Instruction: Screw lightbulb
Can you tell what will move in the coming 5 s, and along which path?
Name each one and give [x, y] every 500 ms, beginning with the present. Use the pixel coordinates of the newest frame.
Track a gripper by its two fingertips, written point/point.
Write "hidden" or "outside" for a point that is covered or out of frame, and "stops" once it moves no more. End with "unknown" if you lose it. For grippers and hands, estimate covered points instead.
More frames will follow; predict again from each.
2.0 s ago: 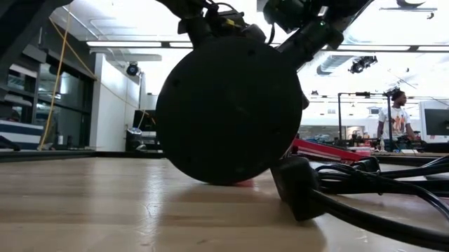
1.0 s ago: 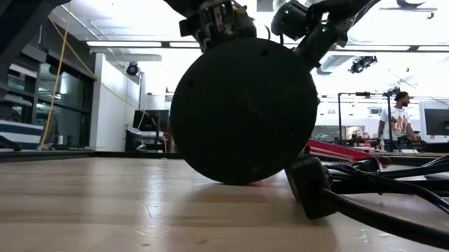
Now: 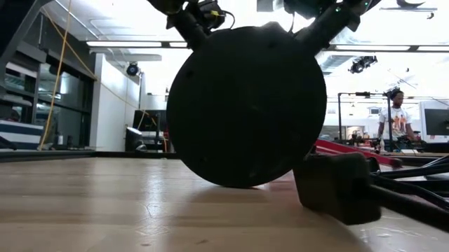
red desk lamp with round base: [254, 111] [256, 110] [257, 110] [257, 110] [257, 110] [257, 111] [257, 115] [254, 118] [250, 119] [249, 120] [260, 121]
black power cord with switch box: [370, 191] [371, 190] [371, 190] [371, 190] [371, 190] [371, 191] [367, 188] [364, 185] [362, 183] stops
gold slotted metal cup: hidden hidden hidden hidden hidden hidden hidden hidden hidden [176, 146] [143, 145]
left gripper: [228, 105]/[242, 102] [226, 103]/[240, 99] [207, 90]/[219, 87] [143, 72]/[154, 68] [125, 71]/[140, 66] [170, 81]/[180, 77] [196, 113]/[201, 110] [197, 132]/[202, 129] [193, 136]/[198, 133] [191, 140]/[196, 137] [194, 143]/[199, 140]
right gripper: [256, 98]/[270, 109] [276, 96]/[296, 106] [299, 110]/[319, 118] [315, 127]/[331, 133] [319, 133]/[334, 139] [321, 144]/[335, 148] [312, 151]/[325, 156] [299, 153]/[312, 158] [289, 153]/[300, 158] [281, 147]/[292, 152] [290, 122]/[302, 127]

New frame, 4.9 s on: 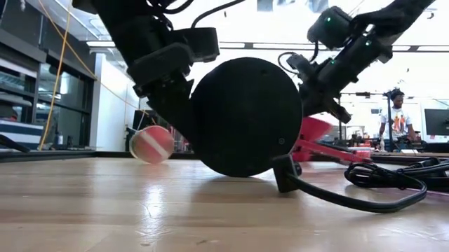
red desk lamp with round base: [259, 121] [267, 123] [270, 123] [270, 124] [275, 127] [285, 131] [293, 134] [290, 130] [287, 127] [285, 129] [272, 128]
black power cord with switch box: [362, 181] [363, 182] [363, 182] [362, 182] [360, 180] [357, 178] stops
gold slotted metal cup: [152, 145] [110, 144] [66, 142] [47, 141] [46, 141] [46, 141] [45, 141] [42, 141] [40, 141] [45, 141] [46, 141]
left gripper: [195, 143]/[200, 141] [192, 139]/[196, 136] [196, 133]/[201, 130] [202, 132]/[207, 129] [208, 137]/[213, 134] [214, 143]/[219, 140] [217, 148]/[222, 145] [219, 147]/[224, 145] [220, 147]/[225, 144] [206, 153]/[211, 151] [206, 130]/[211, 128]
right gripper: [284, 122]/[295, 128] [314, 118]/[329, 123] [322, 129]/[341, 132] [314, 144]/[334, 147] [309, 148]/[324, 153] [305, 147]/[316, 153] [302, 146]/[309, 153] [303, 141]/[311, 148] [305, 137]/[316, 142] [306, 137]/[325, 140] [295, 132]/[314, 138]

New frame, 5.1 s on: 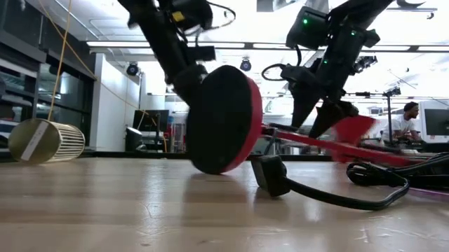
gold slotted metal cup: [46, 141] [42, 141] [54, 142] [67, 142] [76, 142] [79, 142] [68, 142] [57, 142] [47, 141] [40, 141] [35, 141]
left gripper: [207, 125]/[212, 122] [184, 71]/[188, 69] [182, 91]/[187, 88] [181, 112]/[185, 108] [185, 129]/[189, 125] [192, 142]/[197, 139] [199, 149]/[204, 145] [205, 156]/[210, 152] [209, 162]/[214, 158] [203, 164]/[208, 162] [199, 166]/[204, 164]
right gripper: [293, 131]/[311, 138] [290, 130]/[307, 138] [309, 128]/[329, 134] [329, 127]/[350, 130] [339, 134]/[360, 136] [342, 146]/[362, 147] [341, 147]/[359, 149] [341, 149]/[356, 150] [335, 149]/[349, 151] [308, 143]/[320, 147] [291, 140]/[303, 146]

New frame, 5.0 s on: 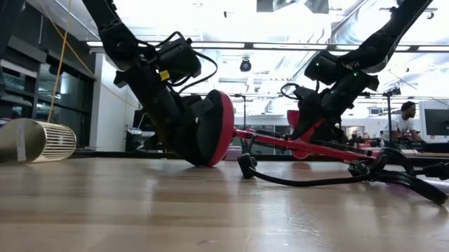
red desk lamp with round base: [269, 135] [274, 119] [280, 112] [338, 96] [309, 98] [309, 97] [287, 93] [234, 94] [208, 99] [203, 100] [203, 100]
black power cord with switch box: [356, 174] [366, 172] [389, 169] [425, 184] [426, 192] [429, 195] [429, 199] [415, 201] [392, 199] [387, 198] [387, 198]
gold slotted metal cup: [35, 141] [33, 141] [37, 141] [46, 141] [56, 141] [69, 142] [77, 142] [80, 142] [75, 142] [65, 142] [57, 141]
left gripper: [199, 166]/[204, 164] [194, 166]/[200, 163] [177, 136]/[182, 133] [163, 85]/[168, 83] outside outside outside [302, 105]/[309, 102] [278, 111]/[288, 107] [234, 112]/[248, 109] [210, 112]/[227, 109]
right gripper: [291, 140]/[303, 146] [293, 130]/[303, 137] [295, 130]/[304, 137] [309, 125]/[319, 132] [309, 122]/[319, 130] [309, 122]/[319, 130] [307, 122]/[316, 130] [295, 130]/[305, 137] [277, 130]/[288, 137] [260, 118]/[270, 127] [253, 110]/[264, 119]

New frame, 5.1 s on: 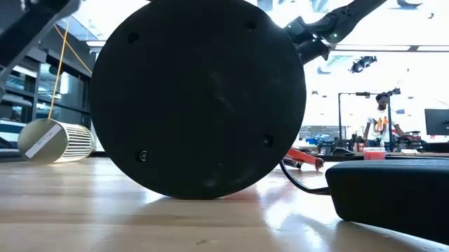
red desk lamp with round base: [203, 100] [203, 100] [202, 100] [197, 97] [195, 92] [191, 84] stops
black power cord with switch box: [387, 198] [387, 198] [388, 199] [390, 201] [397, 204] [407, 207] [407, 207] [407, 207] [415, 208] stops
gold slotted metal cup: [55, 141] [51, 141] [47, 141] [43, 141] [44, 141] [48, 141] [46, 141] stops
left gripper: [207, 112]/[224, 109] [203, 116]/[221, 113] [203, 120]/[220, 116] [203, 122]/[217, 119] stops
right gripper: [253, 109]/[263, 118] [241, 112]/[252, 120] [239, 112]/[249, 120] [239, 112]/[250, 120] [243, 112]/[254, 120] [249, 112]/[260, 120] stops

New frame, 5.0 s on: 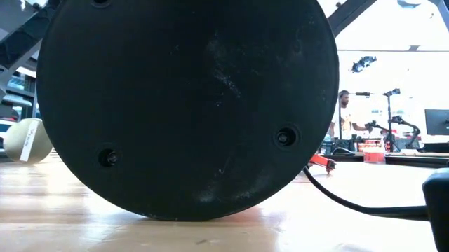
red desk lamp with round base: [189, 85] [197, 89] [199, 90] [199, 90] [199, 90] [199, 90] [202, 87] [224, 87] stops
left gripper: [203, 122]/[217, 119] [203, 119]/[217, 115] [203, 115]/[217, 112] [203, 119]/[217, 115] [203, 120]/[217, 116] [203, 122]/[217, 119] [206, 122]/[220, 118] [217, 119]/[232, 115] [216, 120]/[230, 117] stops
right gripper: [253, 112]/[263, 120] [260, 112]/[270, 120] [263, 112]/[274, 120] [260, 109]/[270, 118] [260, 112]/[270, 120] [260, 112]/[270, 120] [262, 111]/[273, 120] [274, 109]/[284, 117] [271, 109]/[282, 118] [268, 111]/[279, 119] [268, 111]/[279, 119]

